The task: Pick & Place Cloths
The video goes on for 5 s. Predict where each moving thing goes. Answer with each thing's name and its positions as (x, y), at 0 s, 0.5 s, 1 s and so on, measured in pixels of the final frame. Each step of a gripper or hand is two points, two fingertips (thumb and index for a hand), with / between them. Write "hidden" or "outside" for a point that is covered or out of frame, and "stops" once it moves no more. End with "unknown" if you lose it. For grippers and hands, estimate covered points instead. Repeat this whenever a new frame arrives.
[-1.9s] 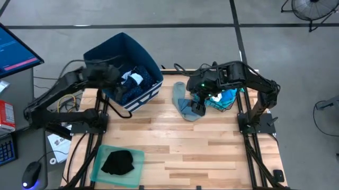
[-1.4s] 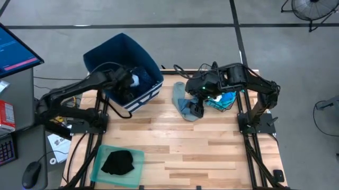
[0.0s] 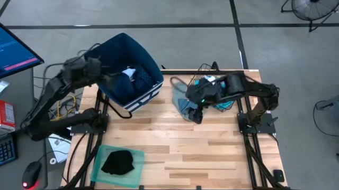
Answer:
gray cloth: (185, 102) (185, 102) (185, 102) (185, 102) (185, 102) (185, 102) (182, 108) (178, 113) (174, 117) (172, 115) (171, 113)
slate blue cloth: (191, 107) (191, 107) (191, 107) (191, 107) (190, 106) (190, 106) (185, 106) (181, 106) (177, 106) (173, 104) (170, 102)
robot's left gripper: (114, 67)/(121, 73) (118, 62)/(125, 66) (114, 72)/(109, 81) (122, 79)/(117, 88) (124, 79)/(119, 88) (128, 82)/(123, 90) (127, 82)/(122, 90) (128, 82)/(123, 90) (144, 98)/(142, 105) (158, 114)/(157, 121) (162, 114)/(163, 123)
robot's right gripper: (186, 109)/(190, 96) (187, 120)/(192, 108) (186, 120)/(188, 110) (191, 113)/(193, 106) (188, 107)/(188, 107) (185, 113)/(186, 107) (186, 118)/(187, 108) (187, 114)/(187, 113) (181, 108)/(181, 108) (177, 105)/(177, 104) (172, 106)/(172, 106)

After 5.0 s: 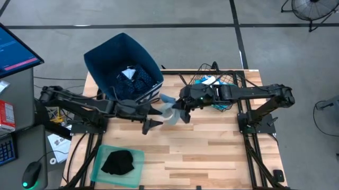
gray cloth: (171, 113) (170, 115) (169, 116) (167, 117) (161, 119) (166, 123) (169, 125) (168, 125) (169, 122) (167, 121) (159, 118)
slate blue cloth: (170, 102) (169, 103) (169, 105) (168, 106) (167, 110) (169, 114) (170, 116) (169, 115) (169, 113) (169, 113) (168, 116)
robot's left gripper: (162, 114)/(163, 123) (158, 113)/(158, 123) (159, 112)/(161, 122) (163, 106)/(166, 113) (154, 113)/(154, 113) (135, 117)/(135, 117) (149, 128)/(149, 131) (156, 116)/(160, 126) (162, 117)/(165, 127) (167, 114)/(167, 115) (158, 110)/(158, 110)
robot's right gripper: (172, 106)/(172, 106) (172, 110)/(172, 109) (172, 109)/(172, 109) (171, 110)/(171, 110) (171, 110)/(171, 110) (174, 117)/(174, 115) (173, 118)/(173, 116) (173, 118)/(173, 116) (173, 116)/(173, 114) (173, 116)/(173, 115) (174, 118)/(175, 115)

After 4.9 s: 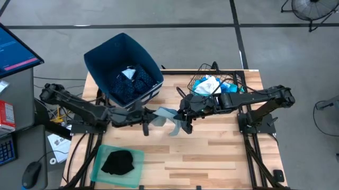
gray cloth: (165, 119) (138, 122) (120, 158) (121, 158) (119, 162) (117, 164) stops
slate blue cloth: (169, 113) (163, 125) (160, 127) (160, 127) (160, 127) (160, 127) (159, 127) (158, 126) (158, 123) (159, 122) (156, 129)
robot's left gripper: (162, 113)/(162, 113) (145, 109)/(145, 109) (128, 149)/(128, 149) (126, 163)/(126, 163) (122, 167)/(121, 169) (109, 173)/(110, 178) (119, 166)/(120, 170) (132, 135)/(133, 142) (143, 121)/(146, 131) (158, 118)/(160, 130) (167, 120)/(168, 130)
robot's right gripper: (174, 117)/(174, 115) (175, 120)/(176, 114) (177, 121)/(178, 114) (177, 120)/(178, 115) (174, 125)/(176, 117) (170, 130)/(171, 122) (163, 134)/(164, 126) (166, 133)/(166, 131) (165, 123)/(165, 123) (163, 122)/(163, 122) (162, 126)/(162, 126)

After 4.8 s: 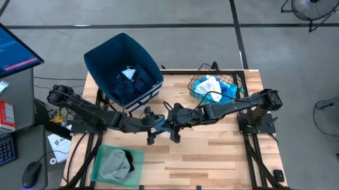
slate blue cloth: (161, 124) (149, 137) (136, 149) (124, 159) (121, 166) (124, 167) stops
robot's left gripper: (164, 119)/(166, 130) (166, 126)/(166, 127) (148, 143)/(148, 143) (126, 158)/(126, 158) (123, 167)/(123, 169) (124, 165)/(123, 174) (121, 169)/(122, 176) (117, 114)/(112, 112) (96, 117)/(84, 124) (106, 140)/(95, 148) (109, 148)/(98, 155)
robot's right gripper: (162, 124)/(162, 124) (162, 126)/(162, 126) (168, 126)/(168, 120) (174, 124)/(174, 117) (174, 128)/(174, 120) (177, 134)/(177, 124) (183, 133)/(182, 122) (233, 104)/(227, 92) (269, 102)/(261, 91) (240, 118)/(234, 109) (225, 134)/(219, 125)

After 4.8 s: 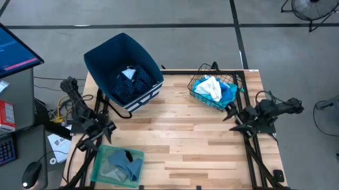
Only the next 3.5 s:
human hand: outside outside outside outside (3, 184)/(12, 184) (15, 176)/(25, 177) (27, 169)/(38, 170) (27, 169)/(38, 170)
robot's right gripper: (229, 129)/(223, 120) (222, 132)/(217, 123) stops

